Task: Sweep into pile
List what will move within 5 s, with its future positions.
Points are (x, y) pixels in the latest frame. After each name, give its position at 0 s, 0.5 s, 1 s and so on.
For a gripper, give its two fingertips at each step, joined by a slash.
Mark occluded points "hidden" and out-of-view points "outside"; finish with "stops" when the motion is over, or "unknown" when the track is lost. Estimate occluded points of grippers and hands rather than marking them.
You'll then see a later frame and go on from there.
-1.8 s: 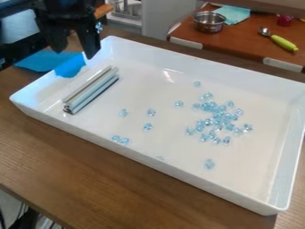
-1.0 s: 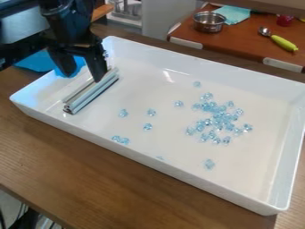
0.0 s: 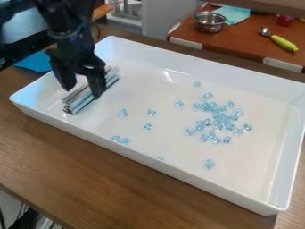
silver metal bar: (91, 90) (98, 96) (106, 101) (126, 111) (156, 125) (174, 132) (184, 135) (195, 137) (187, 133) (150, 117) (113, 102)
blue crystal beads: (207, 122) (207, 122) (207, 122) (209, 123) (212, 125) (217, 128) (224, 132) (230, 137) (234, 140) stops
black robot gripper: (68, 90)/(97, 98) (77, 101)/(99, 108) (86, 111)/(101, 118) (105, 124)/(119, 132) (132, 140)/(147, 149) (150, 148)/(166, 156) (163, 150)/(181, 158) (176, 153)/(195, 160) (168, 148)/(187, 155) (129, 132)/(145, 139) (90, 115)/(103, 123)

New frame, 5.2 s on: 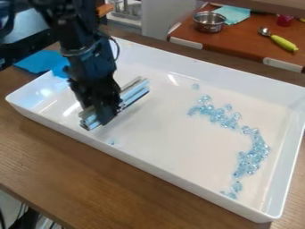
silver metal bar: (114, 104) (119, 115) (128, 122) (152, 132) (189, 145) (204, 134) (177, 89) (155, 85) (132, 81) (145, 82) (163, 87)
black robot gripper: (91, 117)/(105, 125) (95, 128)/(108, 136) (103, 135)/(116, 144) (128, 146)/(142, 156) (168, 159)/(187, 167) (187, 149)/(209, 156) (159, 102)/(177, 108) (135, 95)/(150, 101) (111, 88)/(122, 94) (124, 90)/(135, 96) (142, 95)/(152, 101)

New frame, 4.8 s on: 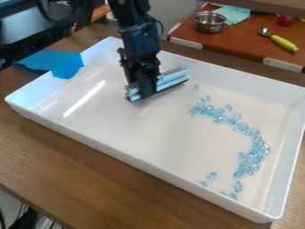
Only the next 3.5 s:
silver metal bar: (157, 85) (172, 90) (195, 101) (228, 122) (251, 142) (227, 140) (161, 93) (115, 85)
blue crystal beads: (236, 142) (237, 143) (239, 145) (246, 151) (255, 167) (253, 174) stops
black robot gripper: (136, 93)/(146, 98) (151, 98)/(162, 105) (173, 110)/(183, 117) (201, 130)/(213, 139) (221, 151)/(234, 161) (199, 149)/(214, 160) (136, 102)/(150, 111) (90, 84)/(106, 91)

